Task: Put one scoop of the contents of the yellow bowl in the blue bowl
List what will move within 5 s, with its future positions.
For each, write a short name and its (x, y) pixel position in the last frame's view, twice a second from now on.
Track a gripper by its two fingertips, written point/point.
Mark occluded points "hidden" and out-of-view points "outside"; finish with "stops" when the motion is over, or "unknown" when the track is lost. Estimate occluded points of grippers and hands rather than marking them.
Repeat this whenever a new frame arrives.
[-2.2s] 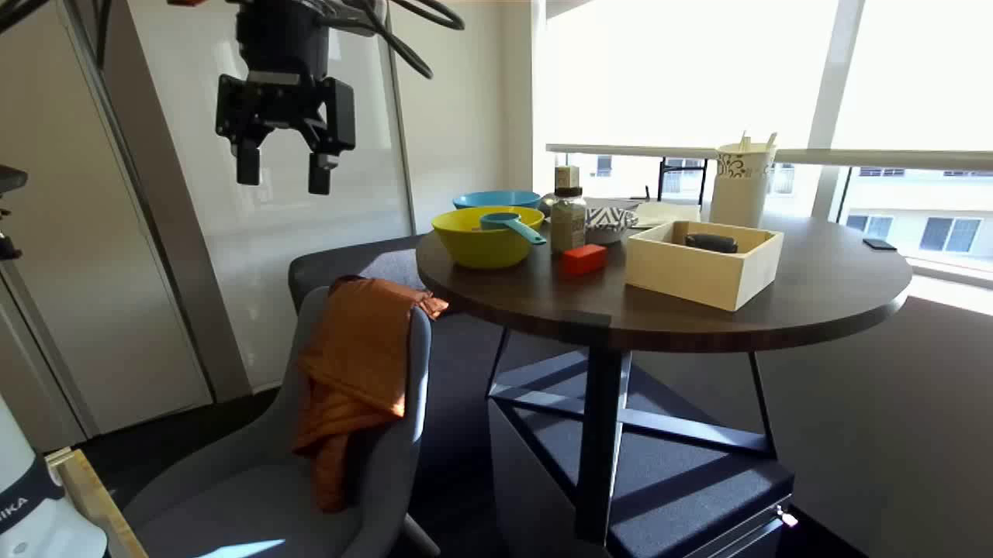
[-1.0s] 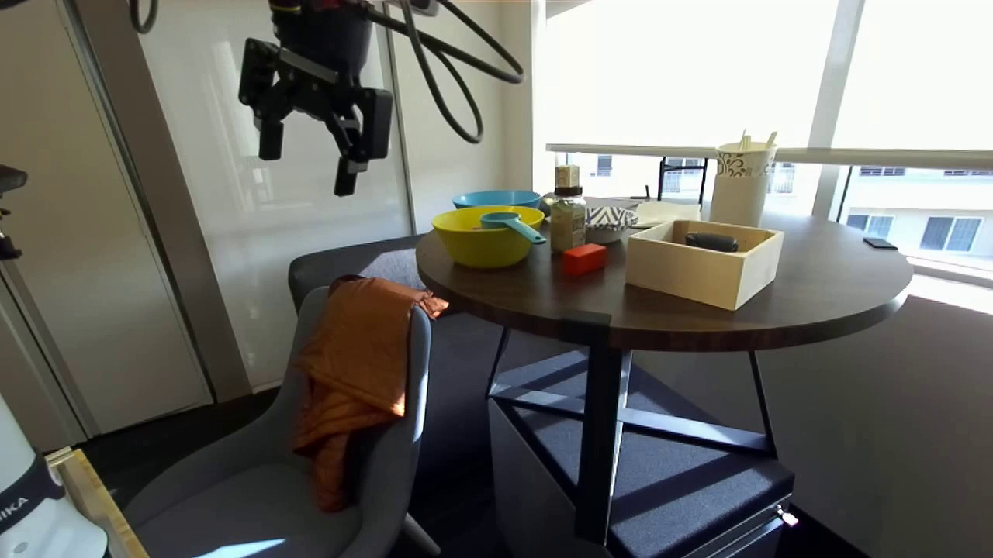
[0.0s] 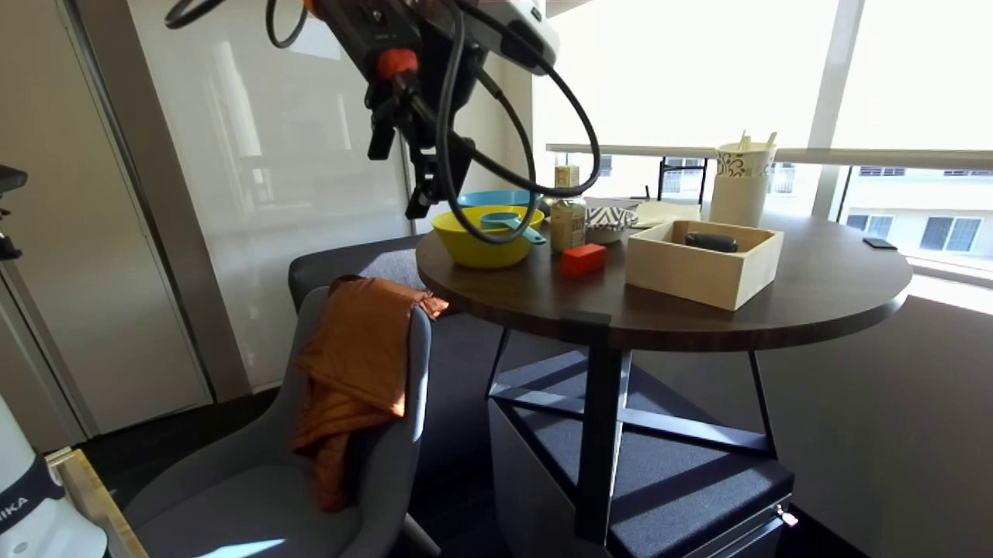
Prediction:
gripper: (412, 218)/(377, 164) (479, 248)/(468, 189) (499, 257)/(493, 198) (518, 270)/(519, 210) (510, 266)/(514, 200) (529, 271)/(533, 205) (536, 268)/(539, 203) (510, 258)/(510, 192) (524, 247)/(524, 182) (526, 246)/(525, 181) (522, 240)/(521, 185)

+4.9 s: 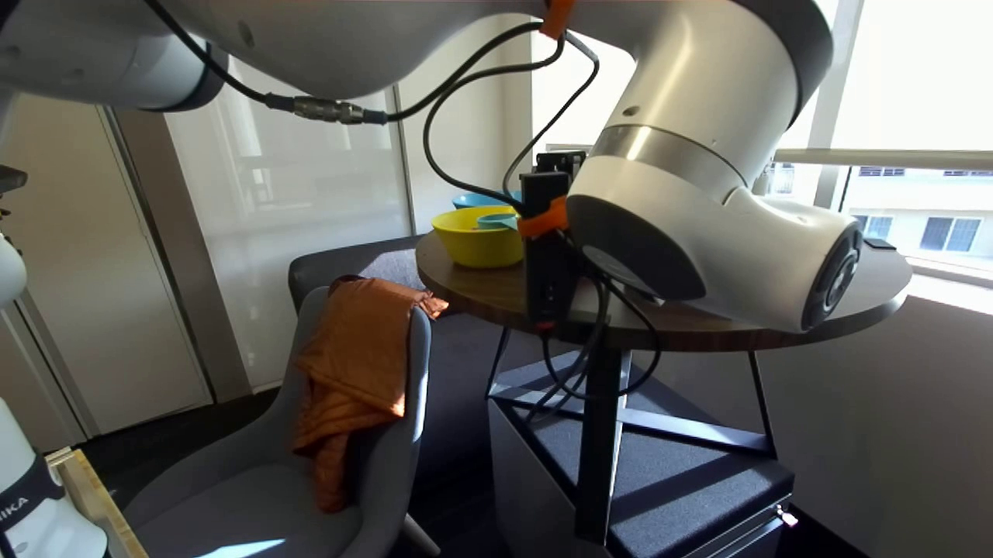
teal measuring scoop: (507, 226) (506, 225) (504, 223) (506, 212) (509, 161) (512, 158) (515, 155) (507, 174) (481, 152) (478, 147) (501, 125)
gripper: (523, 241)/(523, 185) (516, 236)/(516, 187) (514, 218)/(514, 205) (518, 213)/(518, 207) (521, 155)/(520, 148) (499, 145)/(495, 140) (514, 139)/(509, 135) (508, 153)/(503, 149) (480, 117)/(474, 114) (474, 113)/(468, 111) (489, 74)/(483, 74)

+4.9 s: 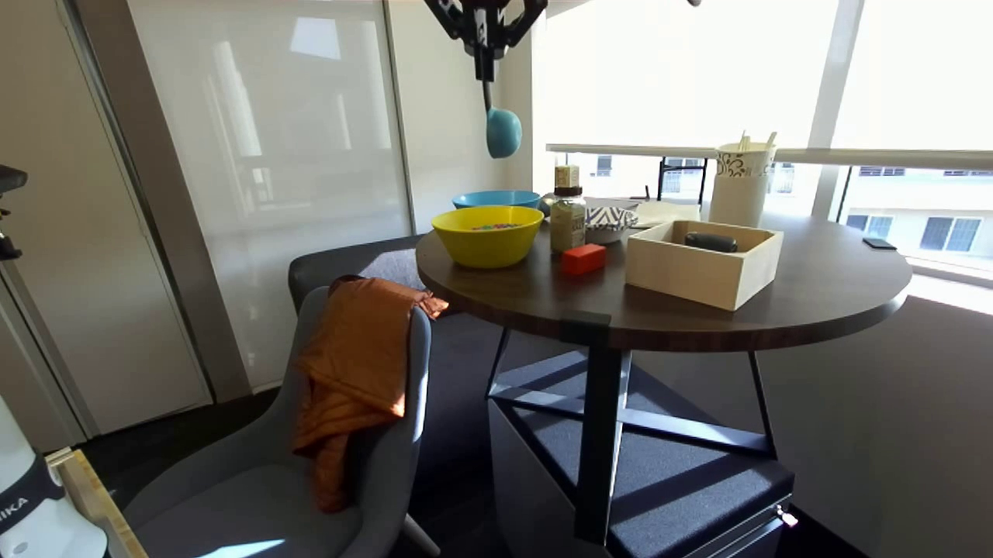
teal measuring scoop: (500, 124) (510, 134) (493, 186) (495, 185) (500, 186) (505, 203) (501, 219) (487, 228) (491, 226) stops
gripper: (491, 82)/(484, 81) (491, 85)/(485, 87) (474, 148)/(468, 150) (475, 147)/(469, 149) (479, 153)/(474, 155) (495, 170)/(490, 172) (475, 195)/(469, 197) (472, 194)/(467, 195) (483, 192)/(478, 192) (487, 191)/(482, 190) (497, 199)/(491, 198)

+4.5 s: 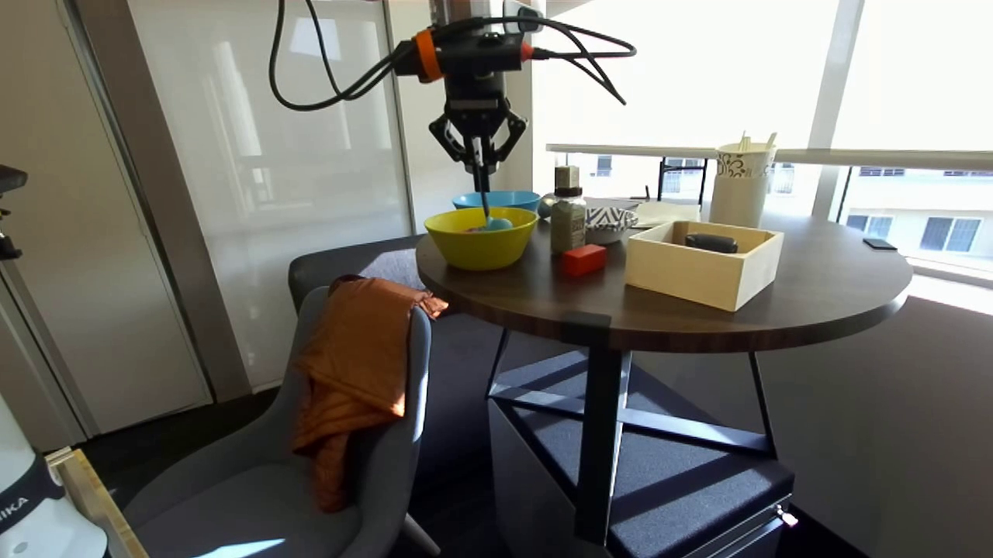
teal measuring scoop: (495, 225) (496, 226) (498, 226) (495, 228) (491, 229) (482, 226) (470, 222) (469, 202) (474, 151) (481, 94) (479, 82)
gripper: (487, 191)/(482, 191) (496, 198)/(491, 197) (495, 199)/(490, 198) (481, 221)/(476, 218) (467, 230)/(464, 226) (448, 233)/(445, 228) (425, 236)/(423, 231) (421, 208)/(419, 203) (431, 162)/(429, 156) (439, 98)/(436, 91) (420, 85)/(418, 79)

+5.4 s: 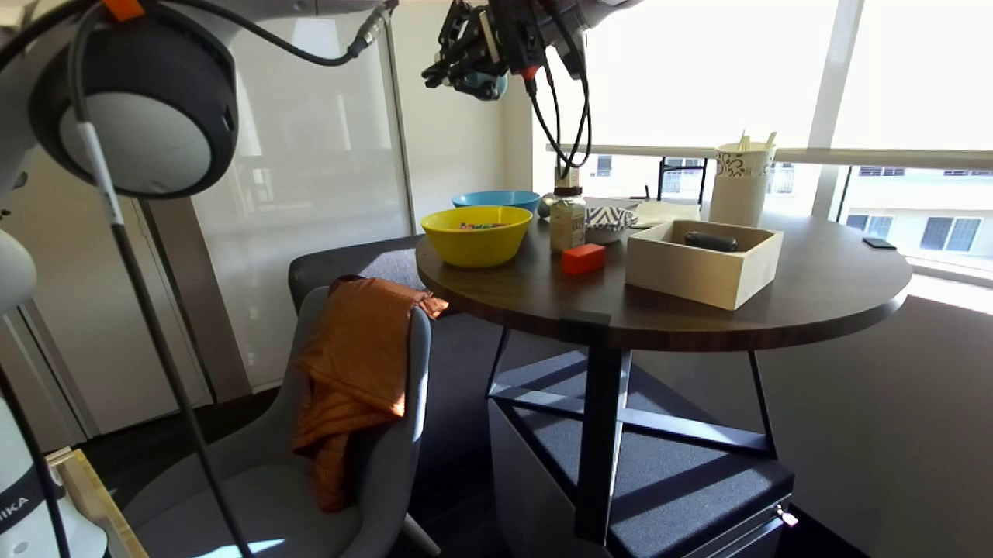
teal measuring scoop: (476, 82) (496, 112) (499, 148) (491, 164) (486, 166) (480, 169) (478, 170) (485, 170) (498, 167) (514, 165) (523, 163)
gripper: (428, 89)/(426, 83) (452, 118)/(450, 113) (457, 159)/(455, 154) (445, 175)/(443, 171) (446, 185)/(443, 182) (443, 187)/(440, 184) (441, 187)/(438, 184) (450, 190)/(447, 188) (466, 193)/(462, 191) (491, 191)/(487, 191) (513, 193)/(509, 194)

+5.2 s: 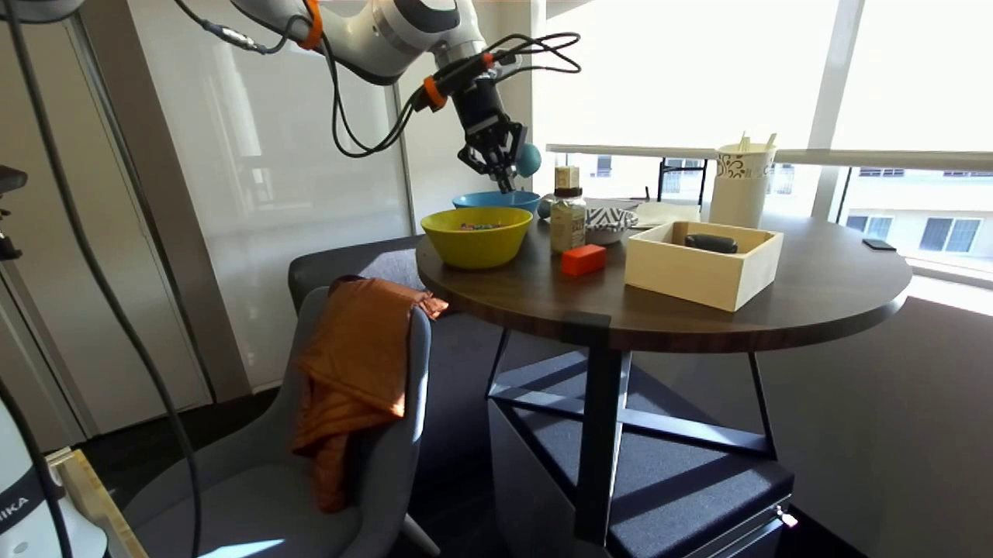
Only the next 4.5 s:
teal measuring scoop: (523, 163) (495, 150) (472, 154) (448, 159) (425, 164) (434, 176) (442, 188) (454, 214) (456, 229) (456, 231)
gripper: (512, 189)/(508, 191) (486, 176)/(482, 178) (448, 188)/(443, 188) (412, 183)/(406, 181) (400, 183)/(393, 181) (380, 185)/(374, 181) (413, 204)/(408, 200) (426, 224)/(421, 220) (426, 238)/(421, 234) (439, 246)/(414, 222)

